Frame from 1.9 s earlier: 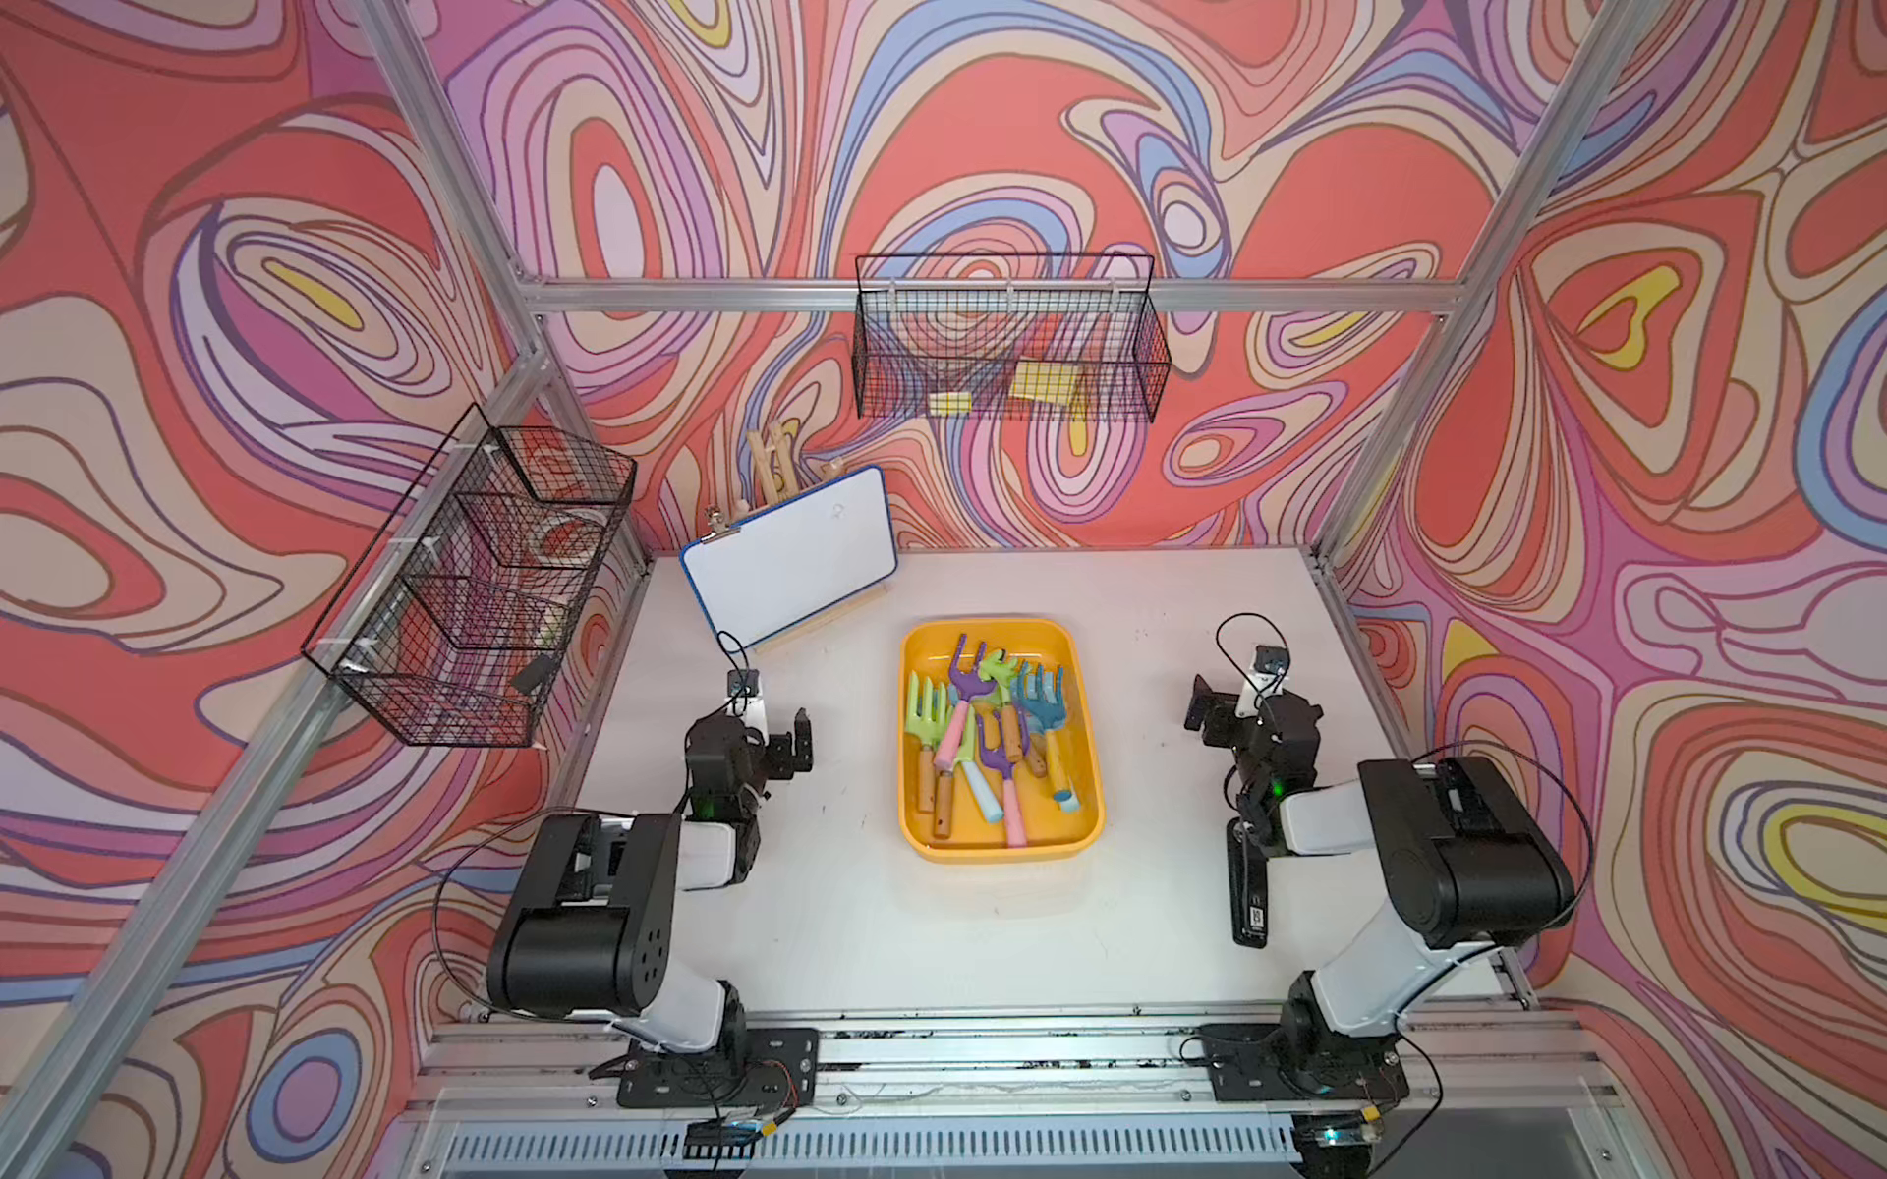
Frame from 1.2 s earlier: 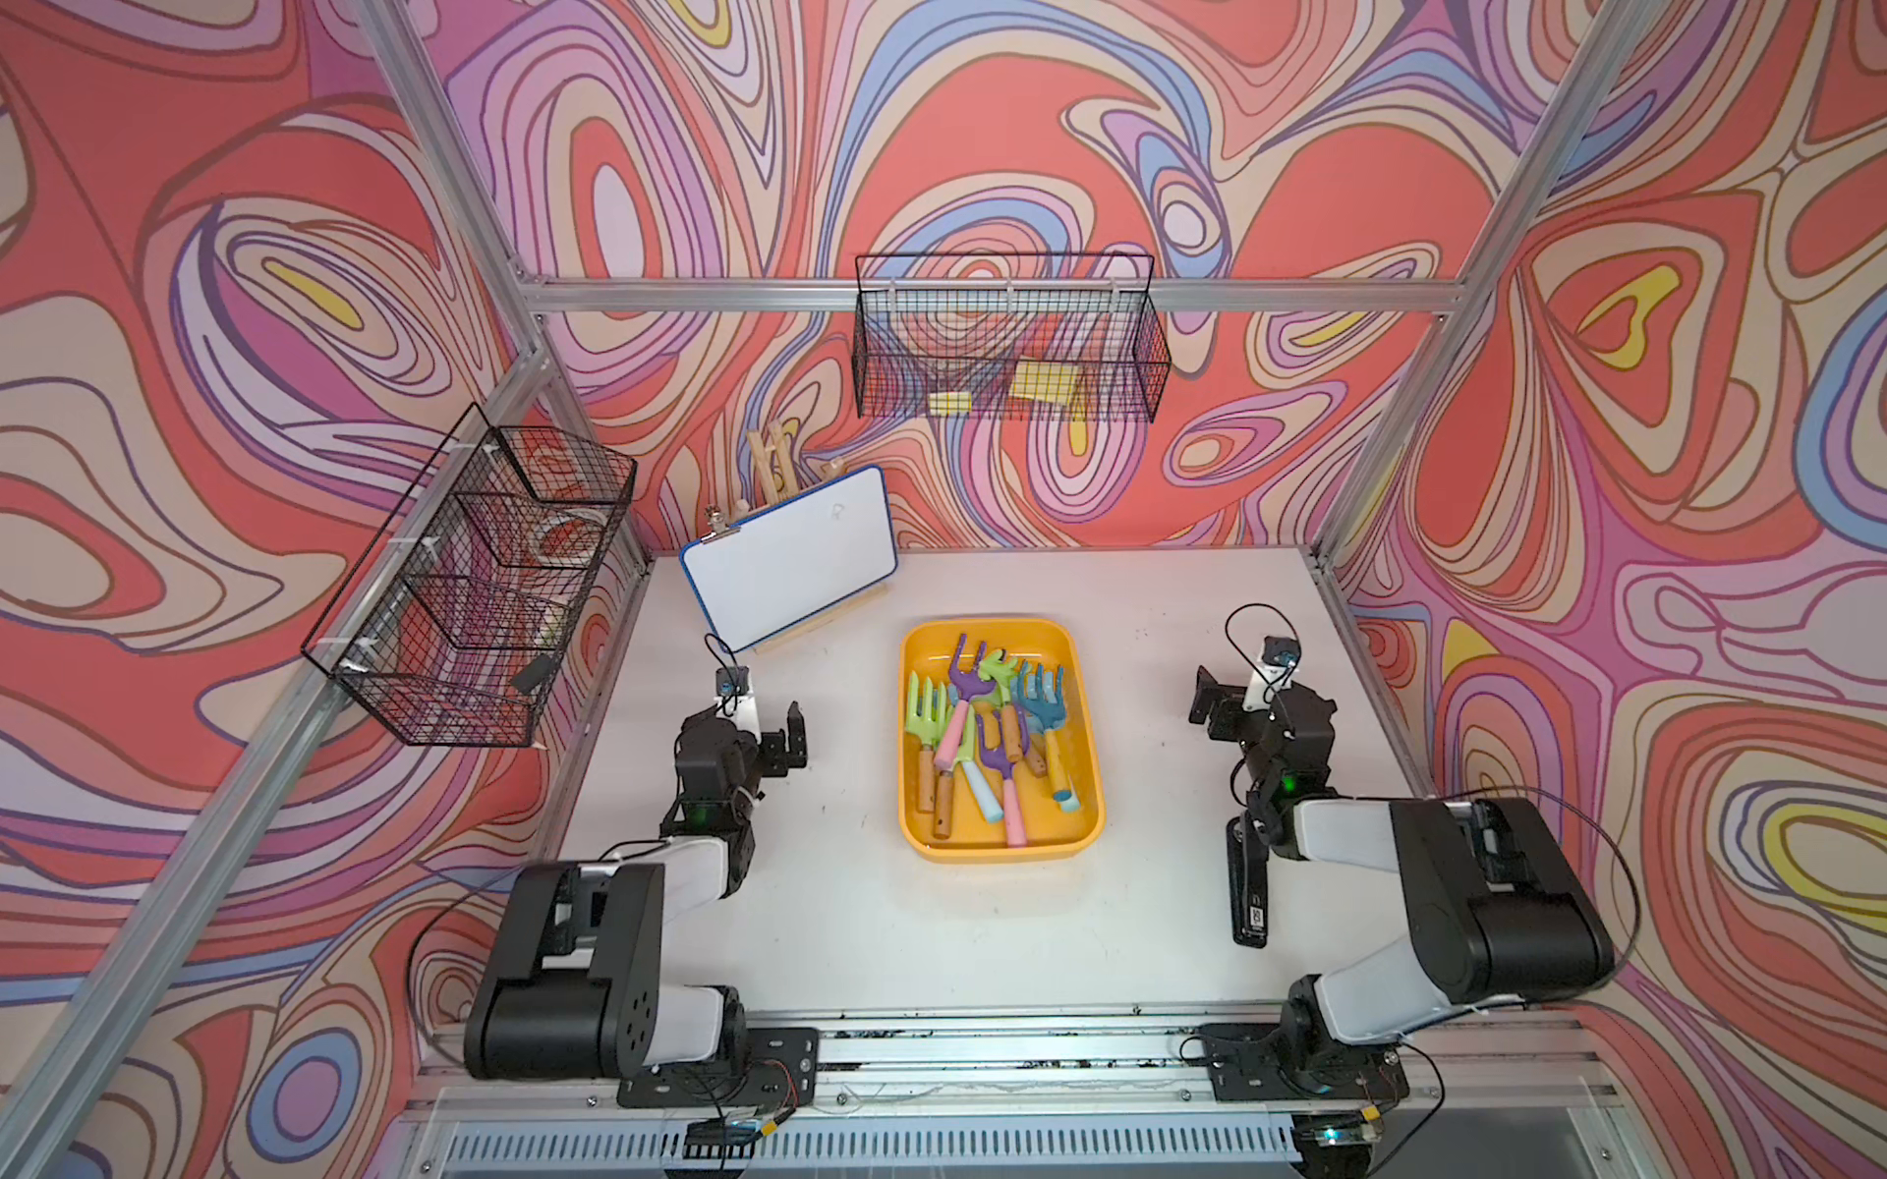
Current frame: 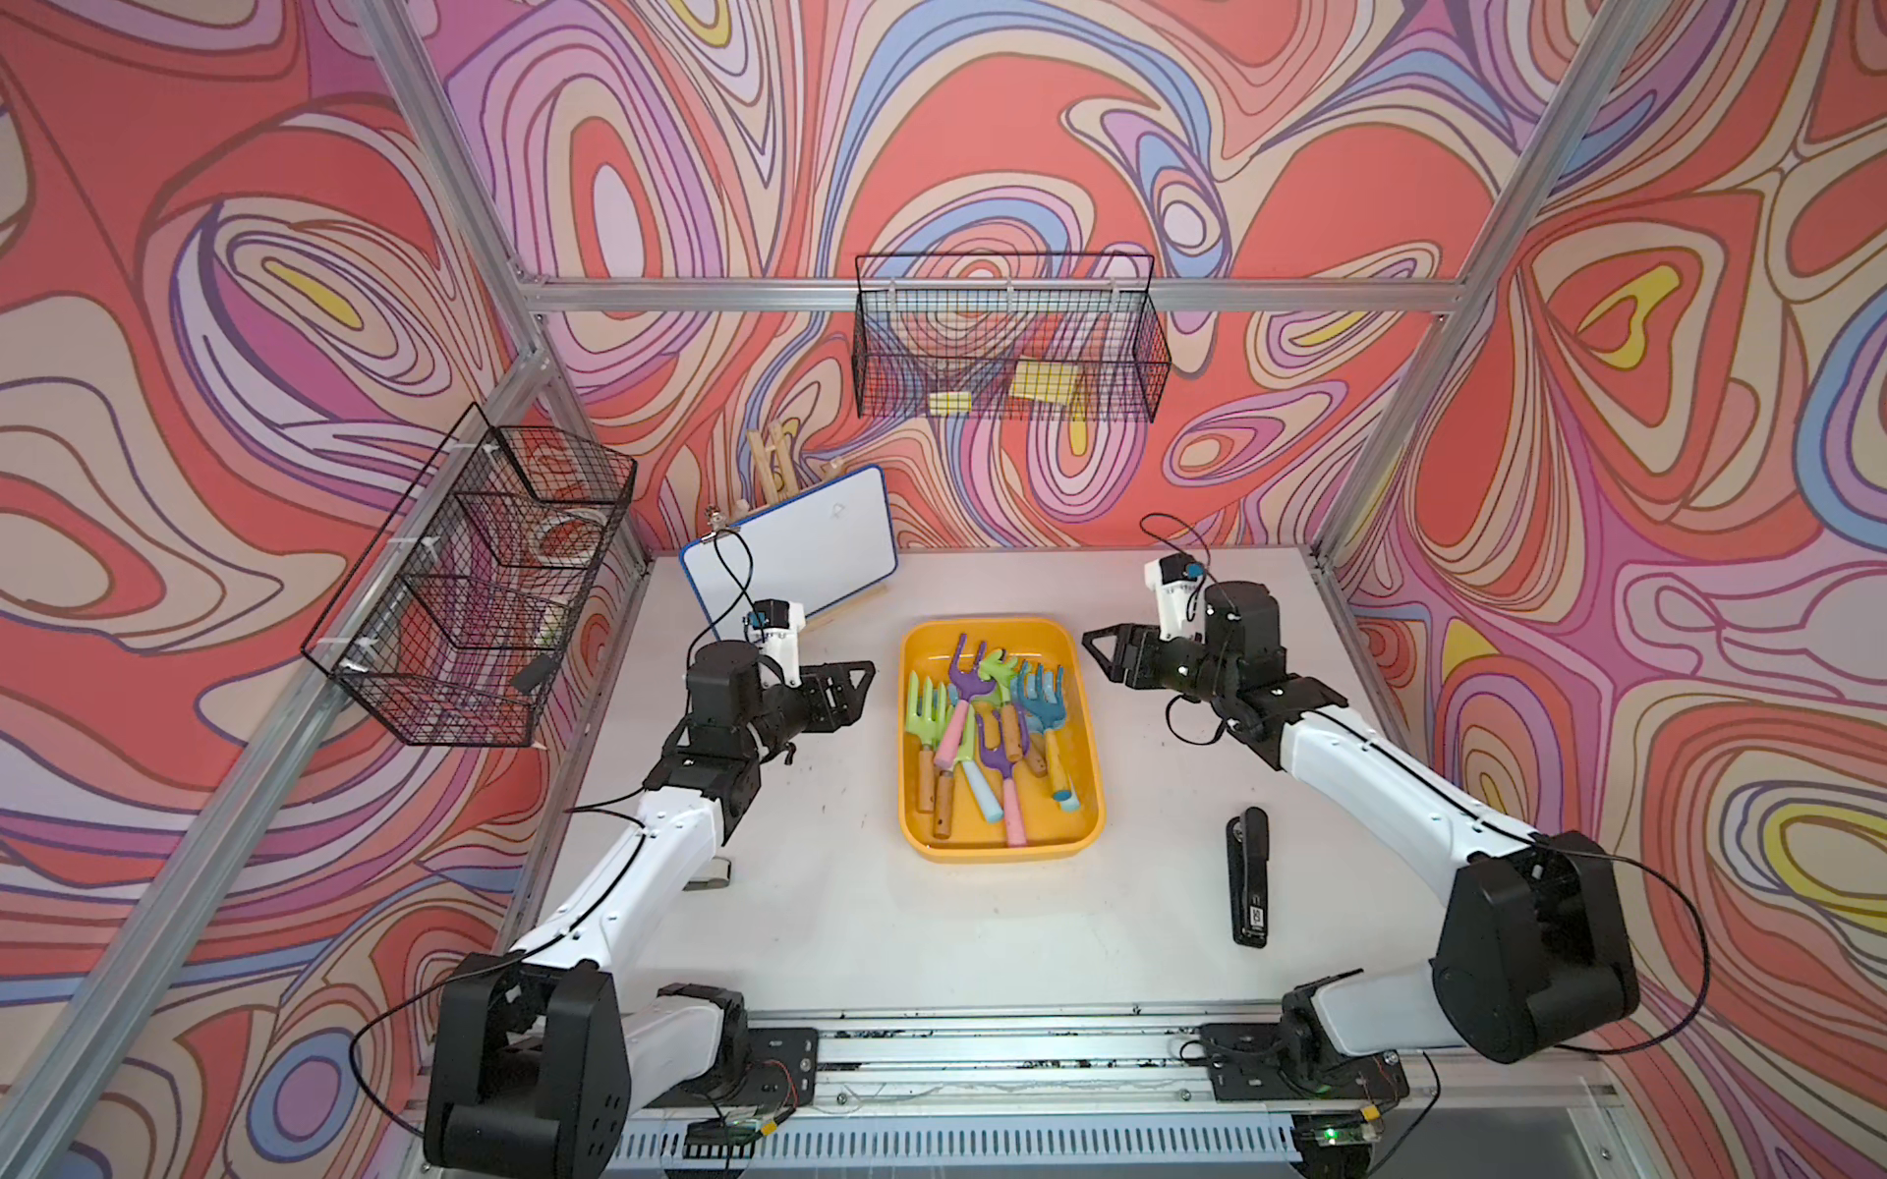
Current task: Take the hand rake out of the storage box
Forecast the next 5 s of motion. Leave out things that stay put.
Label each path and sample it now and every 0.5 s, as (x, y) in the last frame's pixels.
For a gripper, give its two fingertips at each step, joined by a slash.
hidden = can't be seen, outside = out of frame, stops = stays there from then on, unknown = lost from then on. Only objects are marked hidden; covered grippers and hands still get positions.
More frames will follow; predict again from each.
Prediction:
purple hand rake with pink handle: (958, 702) (958, 702) (958, 702) (958, 702) (958, 702) (958, 702) (958, 702) (951, 697) (932, 681) (871, 685) (818, 696)
robot's left gripper: (829, 671)/(872, 669) (934, 678)/(977, 694) (946, 692)/(984, 710) (954, 706)/(982, 721) (952, 714)/(980, 728) (949, 723)/(976, 738) (955, 729)/(971, 737) (947, 723)/(963, 731) (928, 686)/(945, 694) (852, 704)/(870, 710) (796, 722)/(814, 726)
robot's right gripper: (1086, 638)/(1119, 639) (1127, 649)/(1159, 651) (1176, 670)/(1209, 675) (1183, 665)/(1215, 671) (1186, 668)/(1218, 674) (1184, 674)/(1217, 680) (1184, 675)/(1216, 681) (1180, 675)/(1212, 680) (1174, 676)/(1206, 681) stops

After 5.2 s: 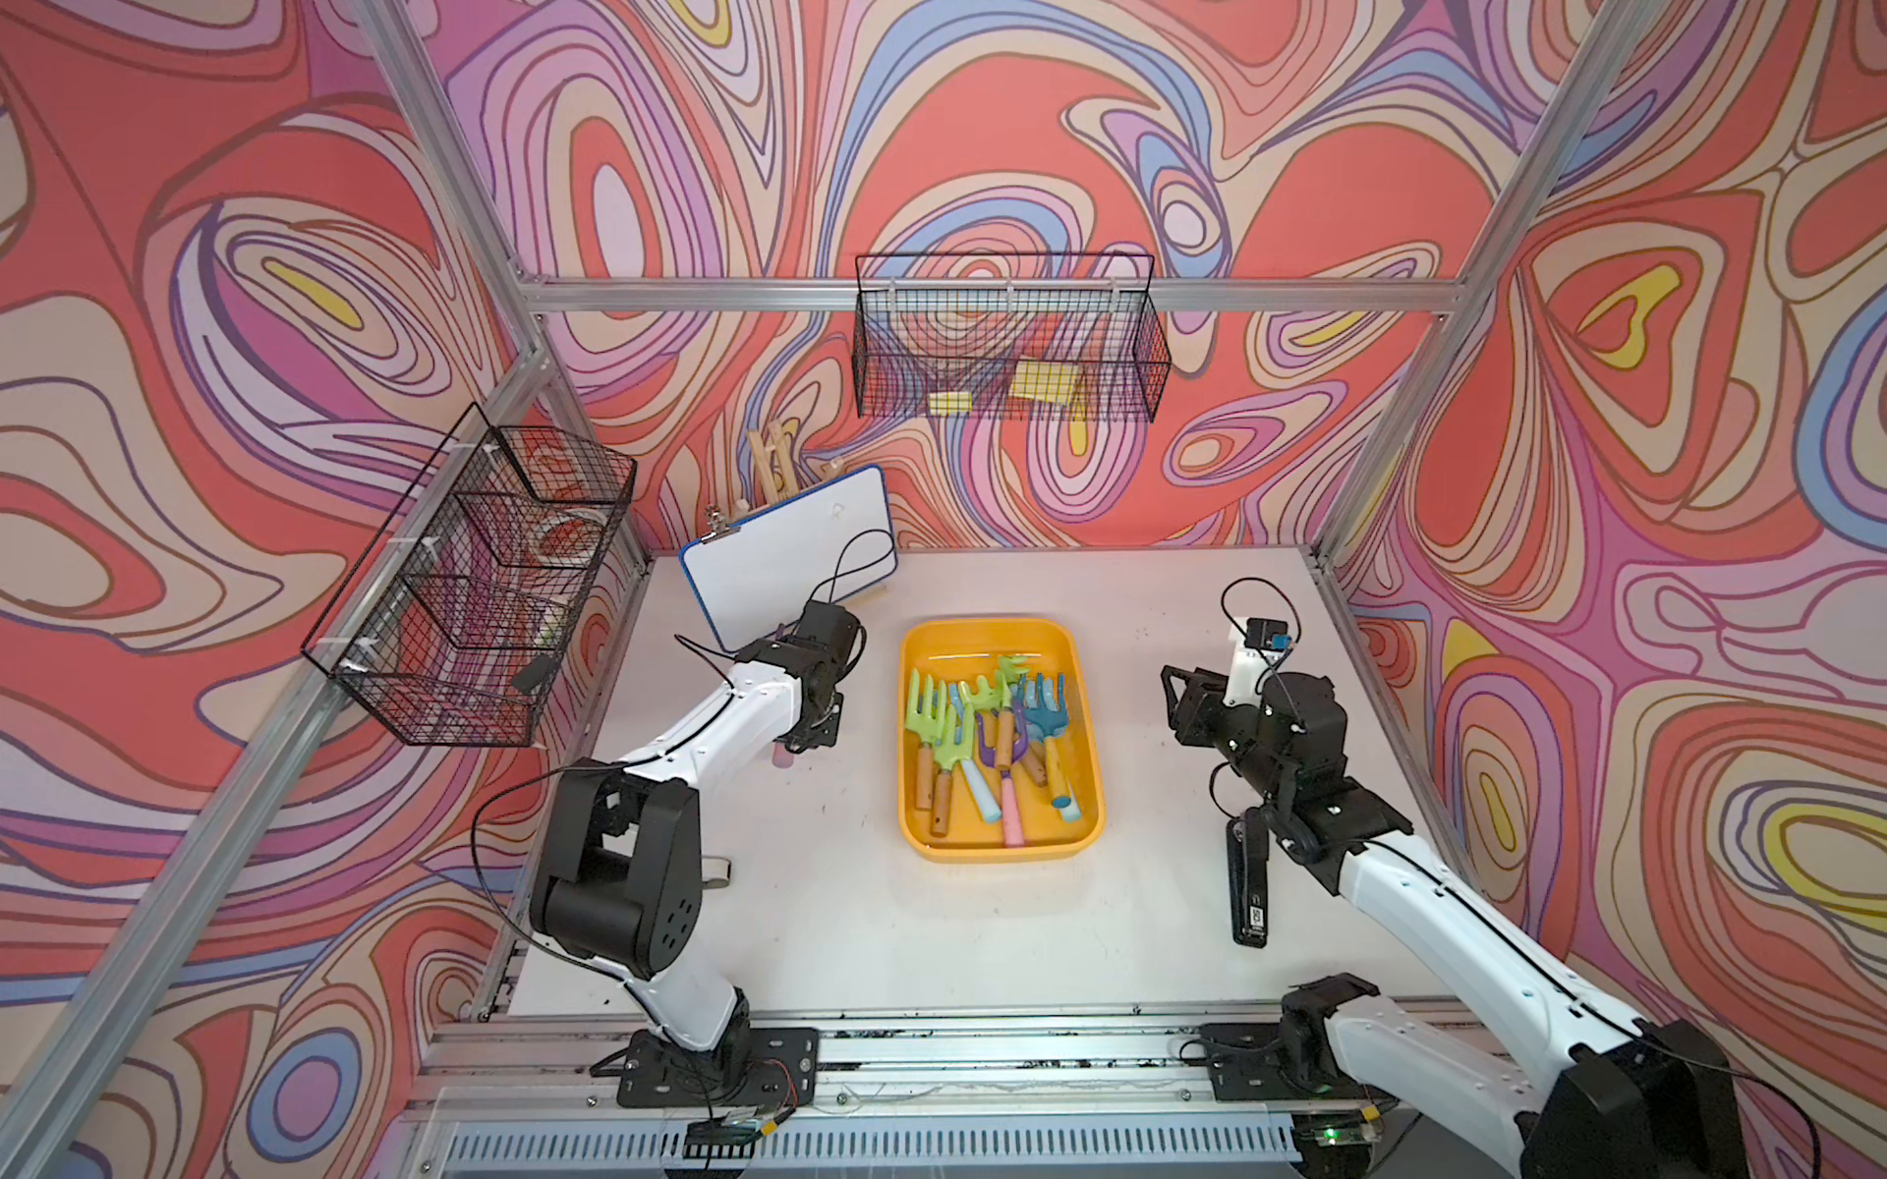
purple hand rake with pink handle: (793, 702) (773, 706) (760, 713) (755, 718) (755, 722) (754, 726) (750, 728) (746, 731) (746, 731) hidden hidden
robot's left gripper: (779, 724)/(798, 727) (758, 731)/(776, 733) (746, 742)/(764, 744) (742, 742)/(760, 743) (741, 749)/(759, 750) (743, 761)/(760, 763) (726, 759)/(754, 762) (722, 749)/(754, 751) (756, 719)/(789, 722) (796, 705)/(829, 707) (807, 699)/(838, 700)
robot's right gripper: (1163, 671)/(1194, 674) (1153, 676)/(1183, 679) (1150, 677)/(1179, 680) (1148, 674)/(1177, 678) (1149, 674)/(1178, 678) (1150, 672)/(1179, 676) (1151, 671)/(1180, 674) (1149, 671)/(1182, 675) (1136, 678)/(1171, 681) (1089, 674)/(1118, 673) (1048, 671)/(1074, 671)

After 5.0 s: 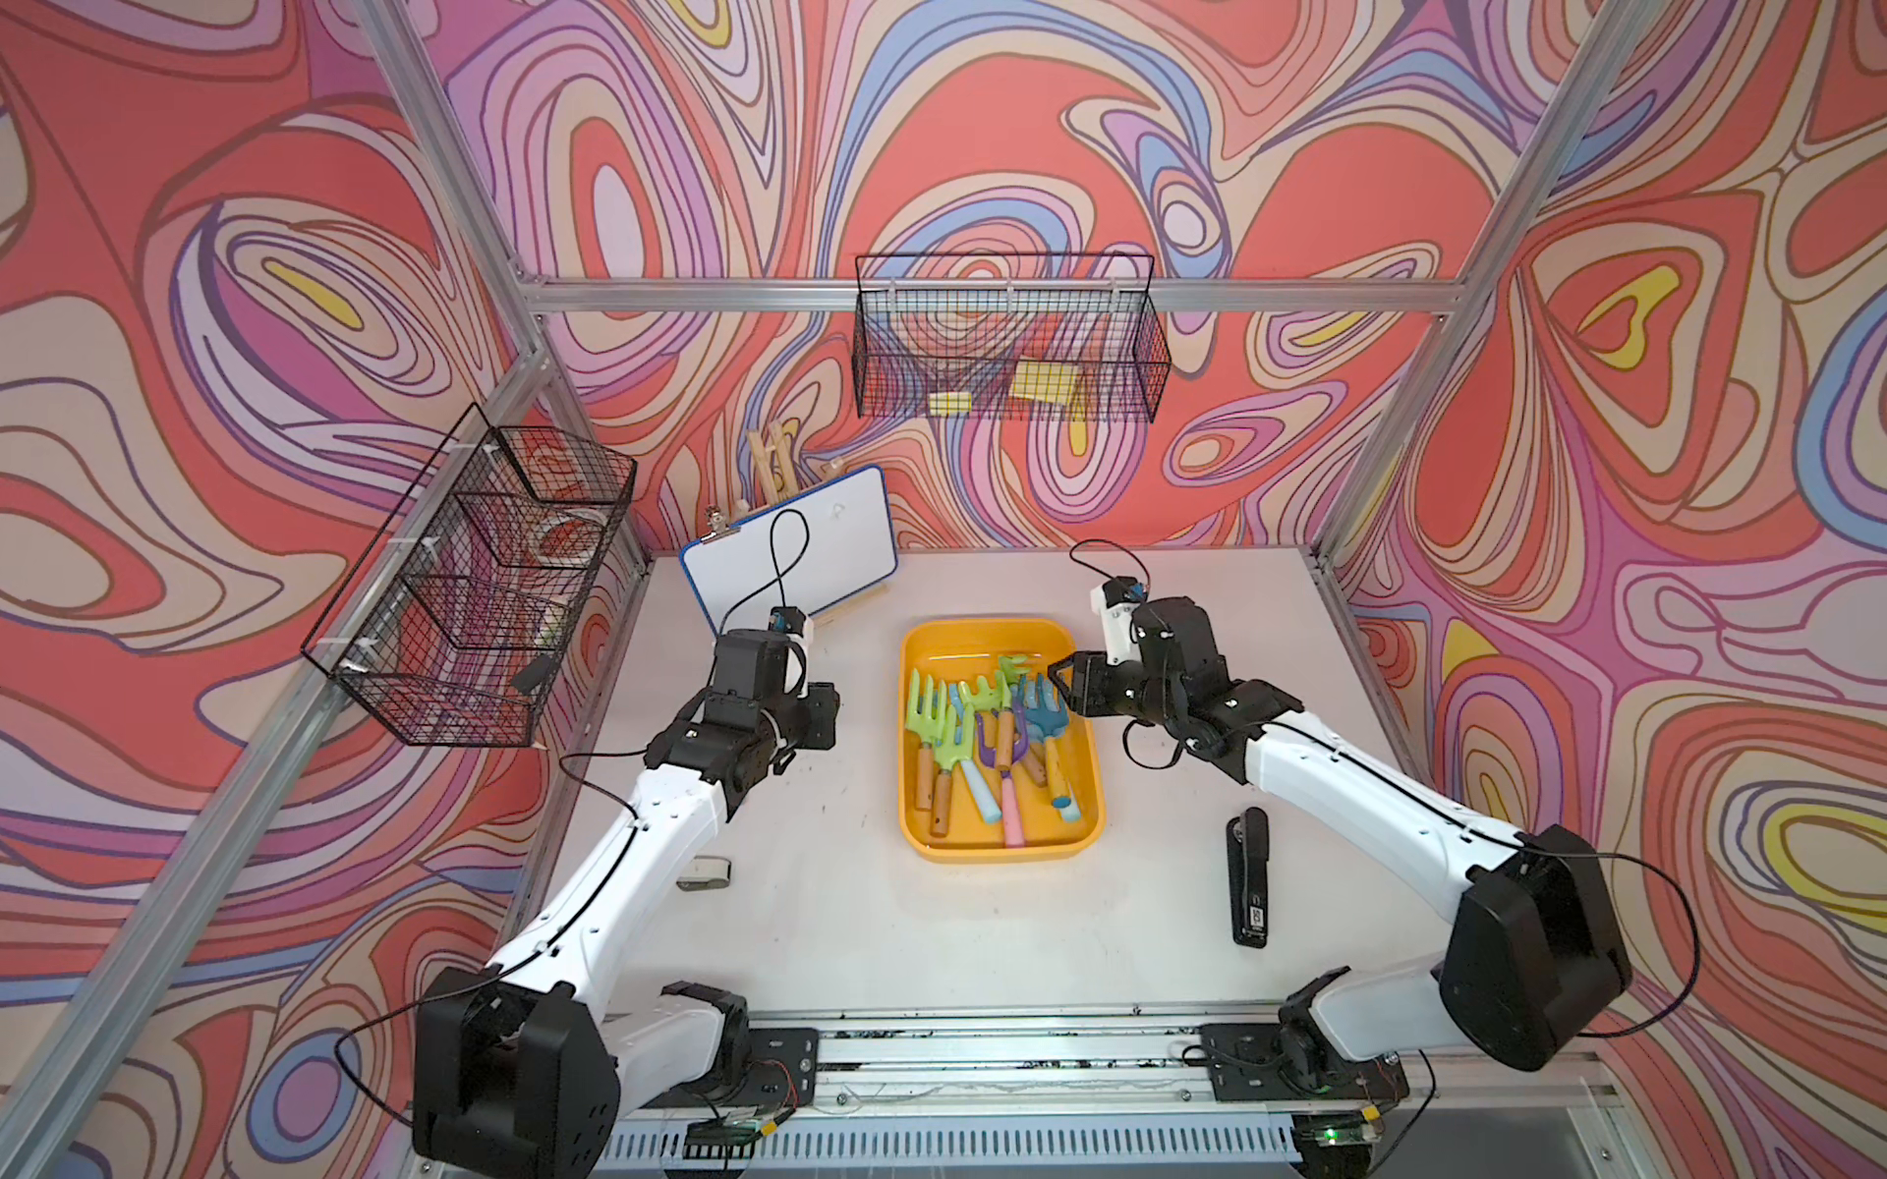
green hand rake with wooden handle: (1008, 699) (1008, 699) (1008, 699) (1008, 699) hidden hidden hidden hidden (999, 700) (1025, 672) (1088, 669)
robot's right gripper: (1048, 671)/(1074, 671) (1007, 704)/(1035, 702) (991, 710)/(1022, 707) (981, 712)/(1013, 707) (979, 725)/(1009, 719) (984, 735)/(1015, 727) (982, 737)/(1016, 728) (994, 732)/(1016, 726) (1009, 718)/(1027, 713) (1025, 698)/(1043, 693) (1067, 693)/(1087, 688)

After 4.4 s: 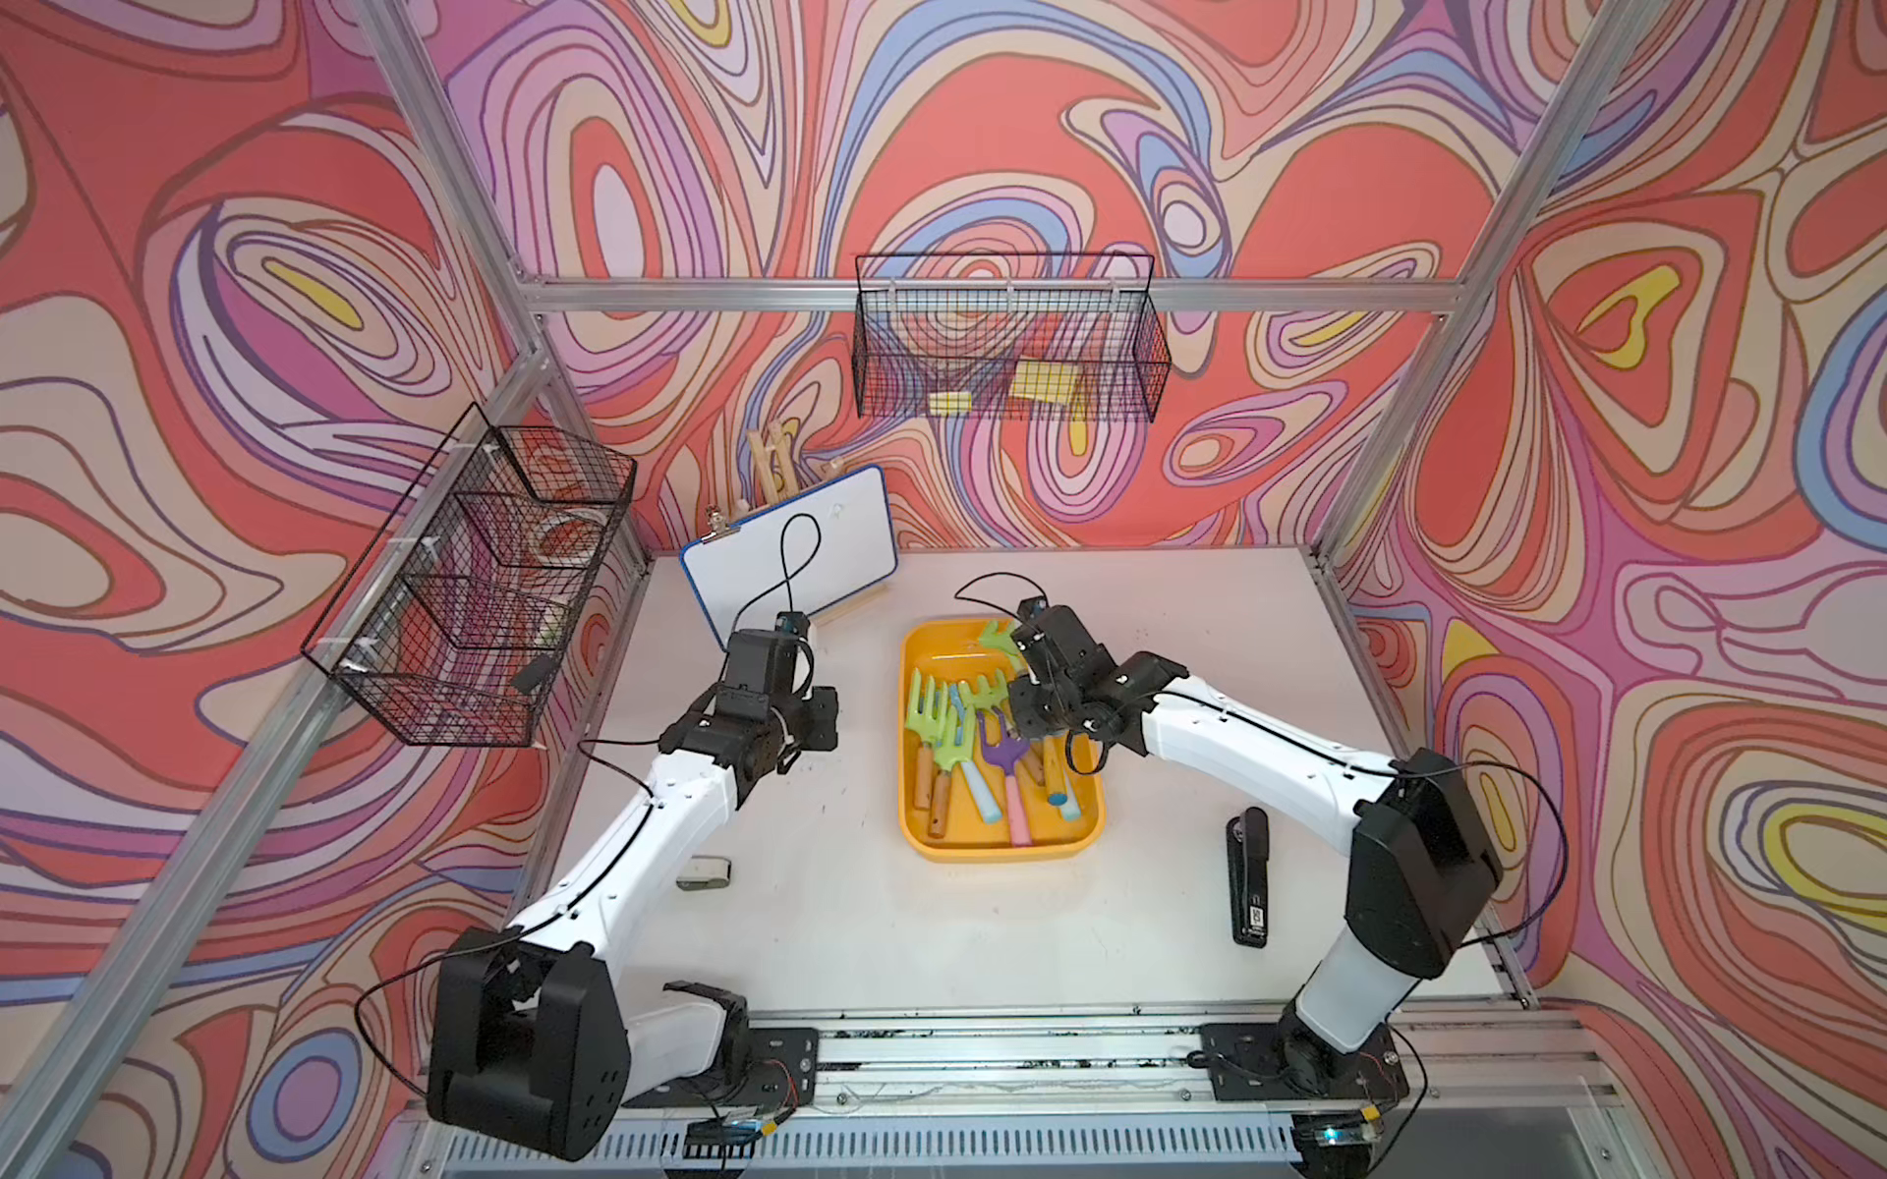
green hand rake with wooden handle: (1017, 672) (1079, 669) (1142, 667) hidden hidden hidden hidden hidden (1248, 696) stops
robot's right gripper: (1021, 699)/(1040, 694) (1062, 693)/(1081, 687) (1143, 685)/(1164, 682) (1200, 688)/(1221, 688) (1213, 705)/(1233, 705) (1226, 701)/(1246, 701) (1237, 697)/(1257, 698) (1229, 704)/(1249, 704) (1243, 718)/(1265, 719) (1242, 718)/(1273, 720) (1226, 657)/(1280, 669)

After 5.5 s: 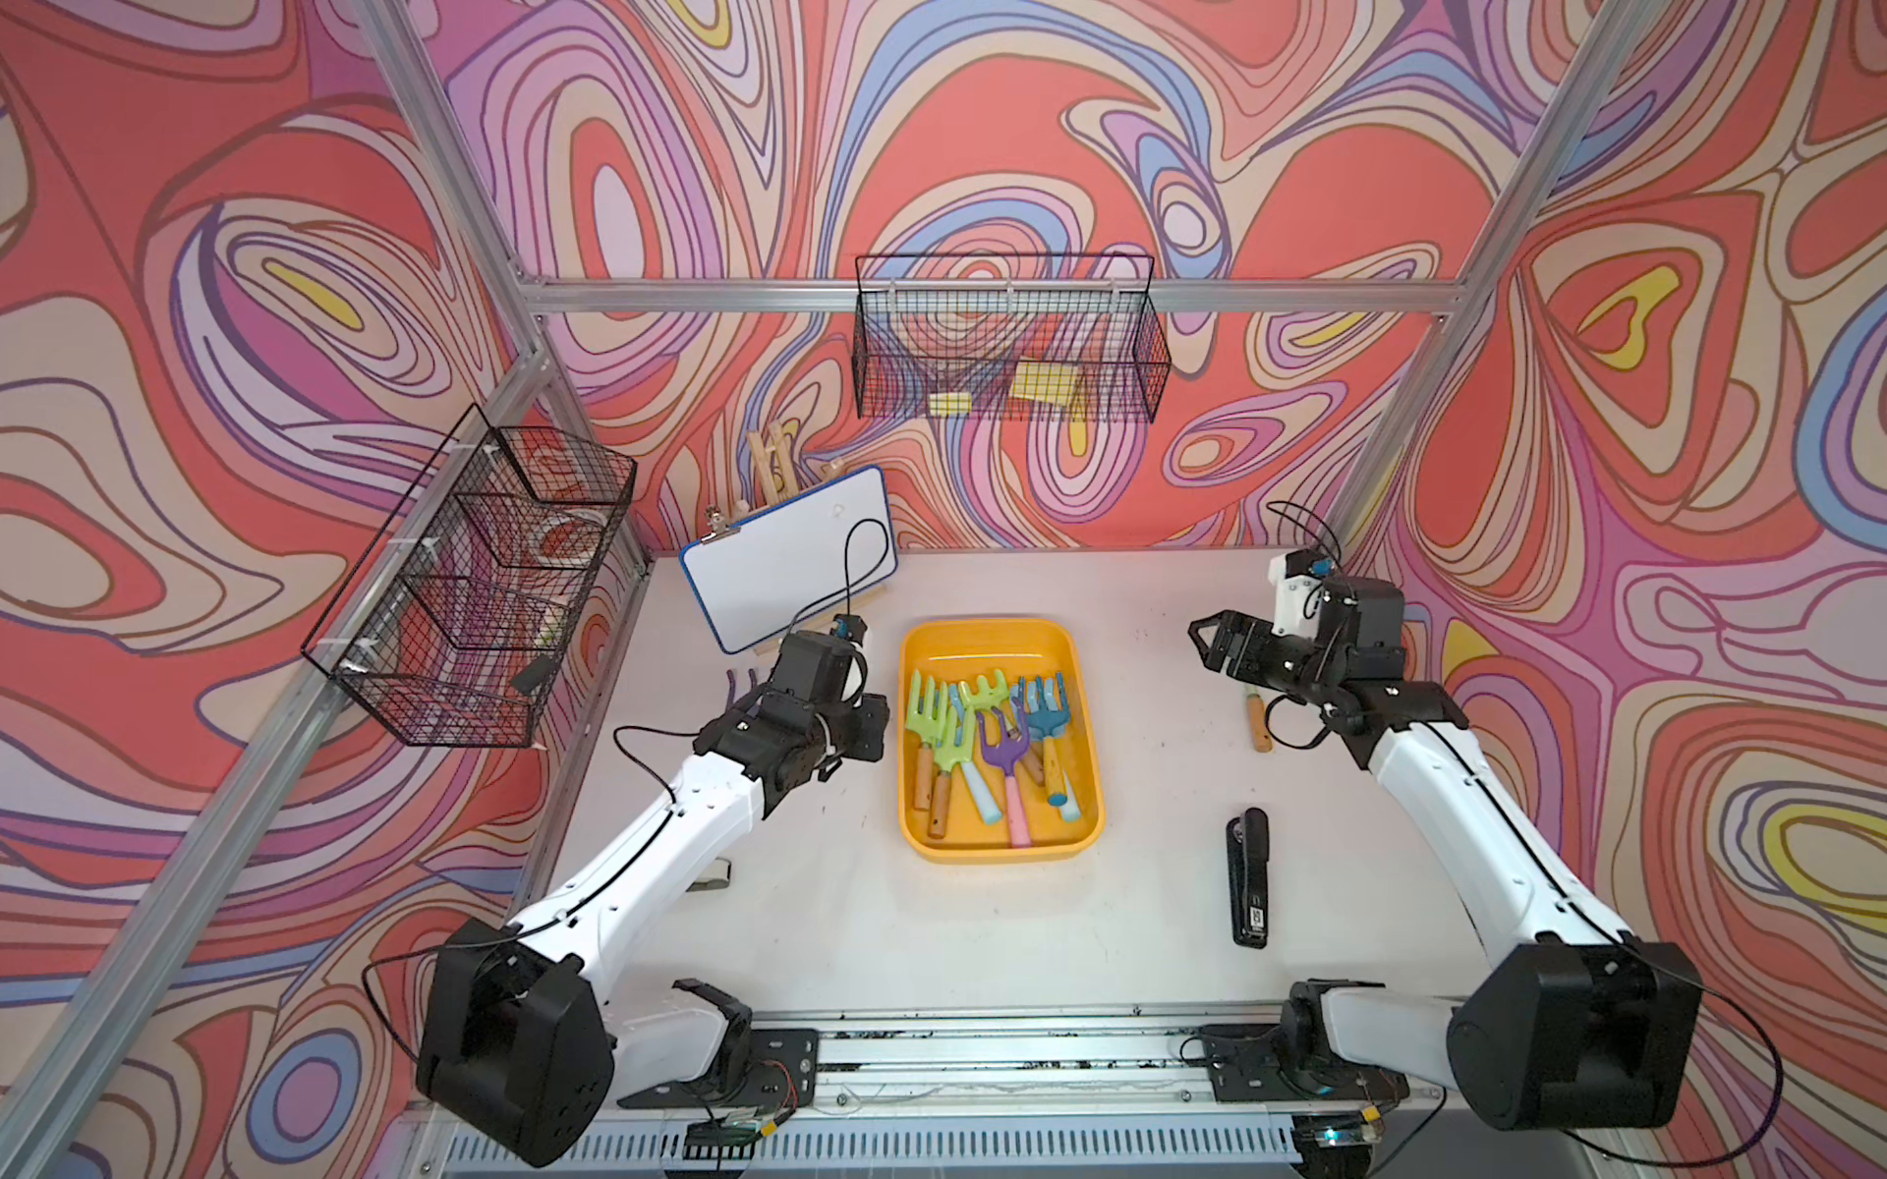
light green hand fork with wooden handle: (926, 740) (926, 740) (926, 740) (926, 740) (926, 740) (926, 740) (927, 740) (936, 740) (938, 734) (932, 710) (923, 702)
robot's left gripper: (860, 710)/(888, 714) (898, 716)/(931, 726) (929, 721)/(961, 732) (918, 727)/(952, 739) (912, 741)/(943, 751) (914, 742)/(938, 749) (917, 740)/(944, 748) (928, 747)/(944, 752) (927, 739)/(943, 744) (927, 709)/(945, 714) (919, 700)/(937, 705)
robot's right gripper: (1191, 628)/(1241, 642) (1206, 619)/(1252, 630) (1236, 625)/(1290, 640) stops

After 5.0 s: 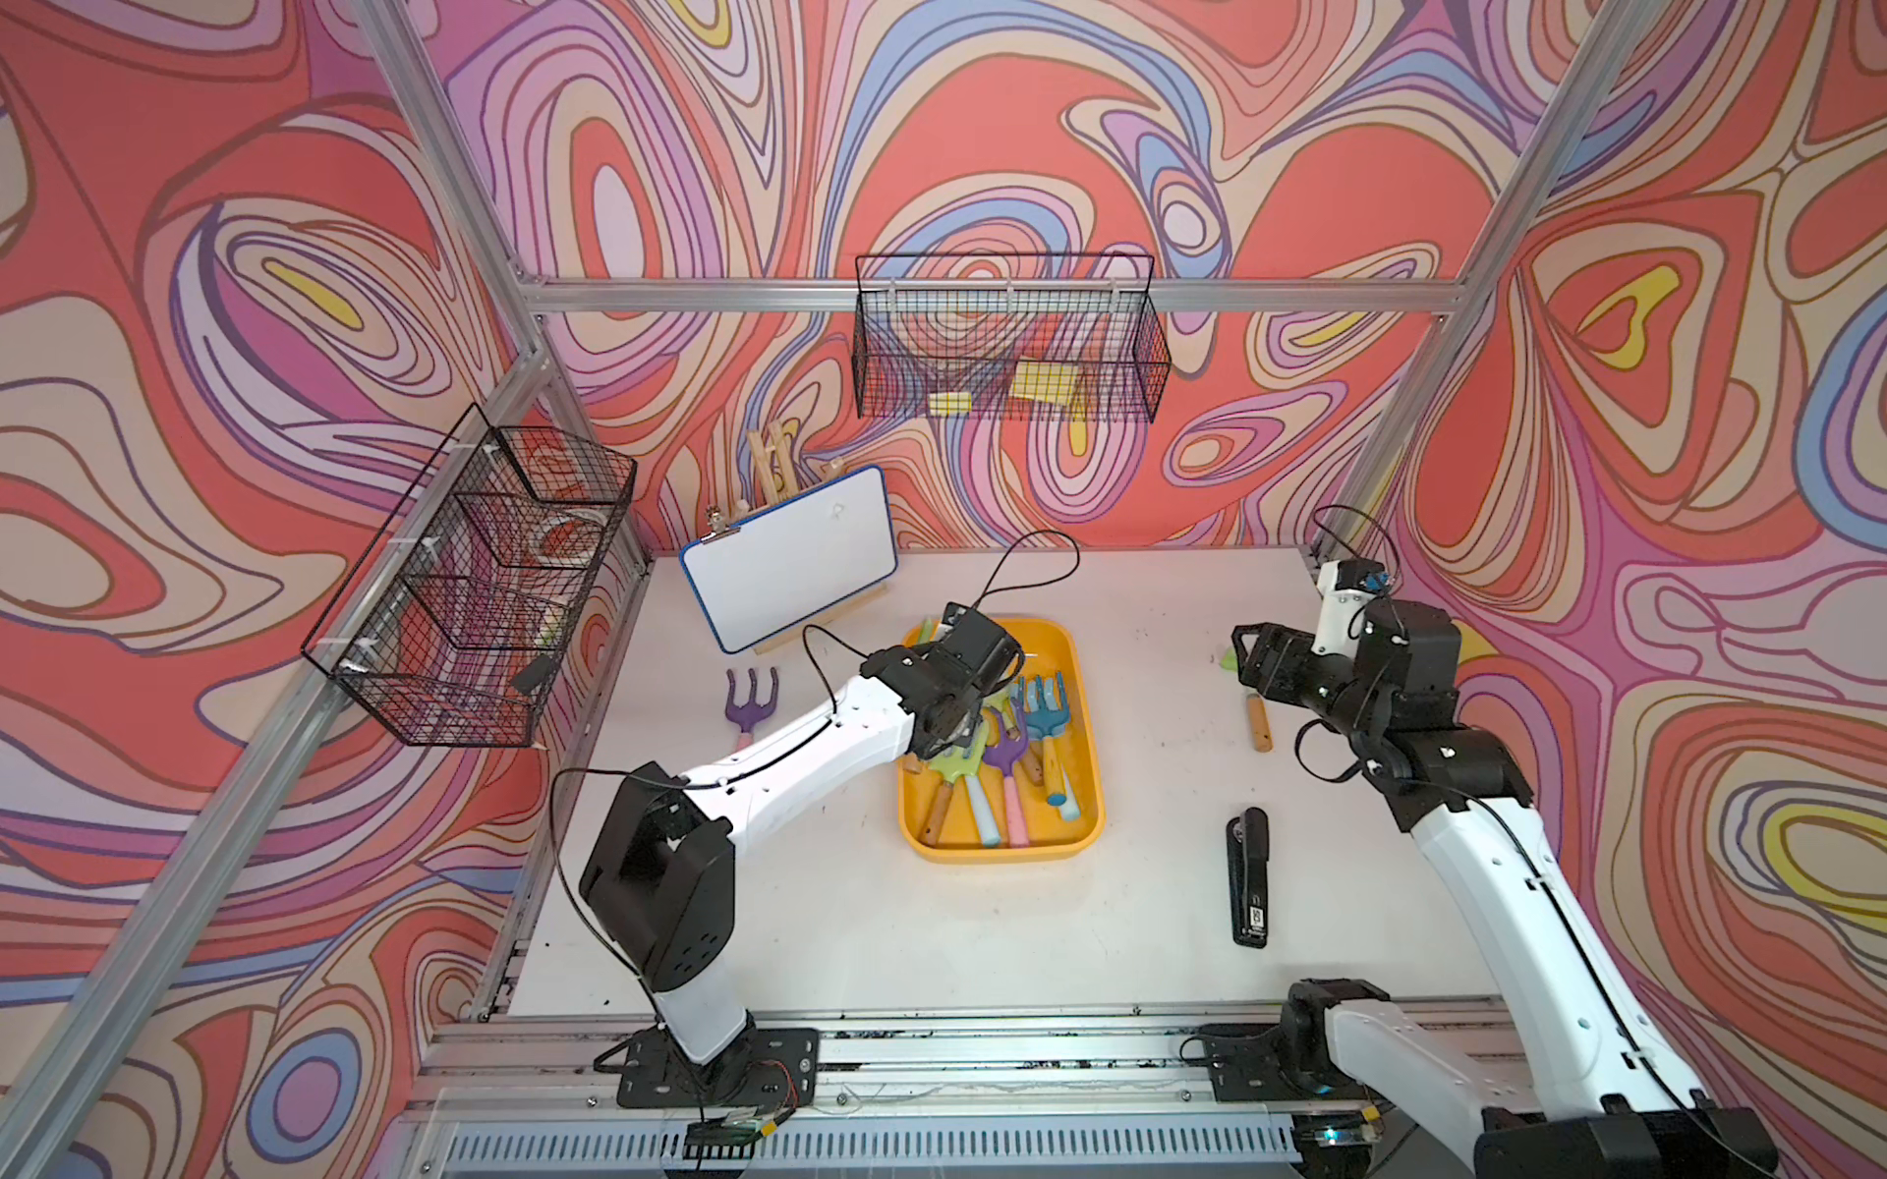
light green hand fork with wooden handle: (923, 702) (857, 710) (811, 725) (800, 733) (794, 734) (791, 729) (788, 728) (790, 733) (790, 734) (790, 734) hidden
robot's left gripper: (919, 700)/(937, 705) (831, 711)/(849, 714) (794, 728)/(812, 730) (793, 744)/(809, 746) (785, 741)/(802, 741) (783, 739)/(800, 740) (777, 738)/(793, 739) (760, 743)/(795, 745) (781, 703)/(820, 705) (820, 728)/(857, 729) (841, 730)/(879, 732)
robot's right gripper: (1235, 632)/(1289, 645) (1213, 635)/(1264, 646) (1199, 631)/(1248, 642) (1190, 630)/(1238, 639) (1185, 631)/(1234, 640) (1187, 630)/(1236, 640) (1187, 630)/(1236, 640) (1187, 630)/(1237, 640) (1142, 649)/(1193, 654) (1024, 687)/(1069, 681) (995, 735)/(1033, 725)

